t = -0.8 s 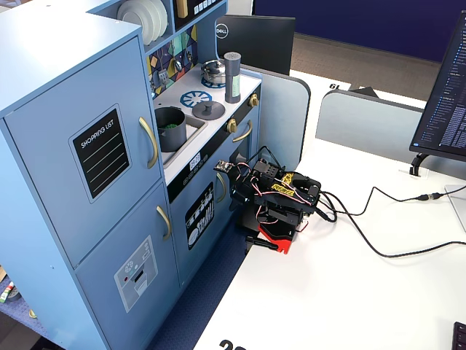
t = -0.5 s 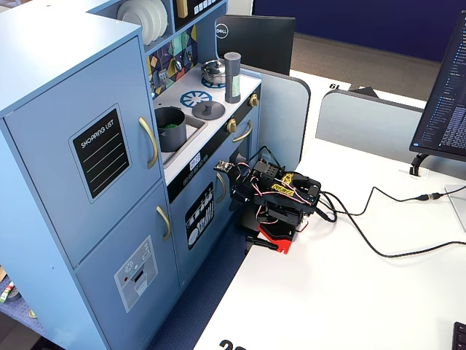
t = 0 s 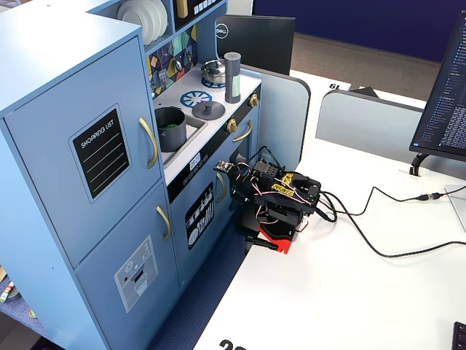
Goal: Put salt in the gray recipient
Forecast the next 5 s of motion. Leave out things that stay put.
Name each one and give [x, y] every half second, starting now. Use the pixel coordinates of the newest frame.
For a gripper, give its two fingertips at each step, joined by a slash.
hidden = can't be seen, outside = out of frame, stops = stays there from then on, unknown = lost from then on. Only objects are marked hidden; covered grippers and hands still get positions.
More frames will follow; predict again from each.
gray salt shaker with green label: [232, 77] [232, 77] [232, 77] [232, 77] [230, 75] [211, 70] [173, 79] [160, 85] [155, 89] [158, 84] [188, 69]
black robot gripper: [230, 209]/[233, 209] [228, 147]/[239, 144] [225, 85]/[245, 79] [218, 82]/[239, 75] [217, 75]/[234, 71] [202, 64]/[213, 72] [169, 67]/[171, 87] [159, 71]/[156, 93] [156, 74]/[150, 95] [156, 71]/[156, 91] [185, 59]/[190, 75]

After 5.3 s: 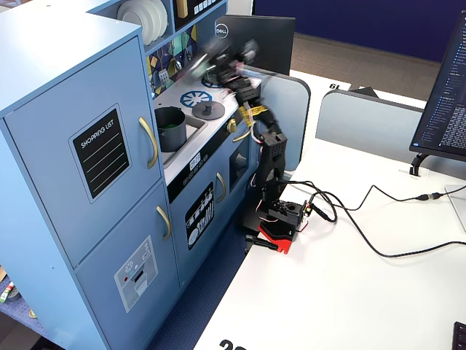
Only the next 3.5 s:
gray salt shaker with green label: [206, 60] [228, 59] [229, 76] [231, 78] stops
black robot gripper: [202, 52]/[210, 65] [216, 58]/[232, 56] [218, 74]/[234, 71] [218, 76]/[235, 74] [225, 96]/[237, 94] [232, 117]/[238, 114] [224, 186]/[228, 186] [232, 208]/[235, 207]

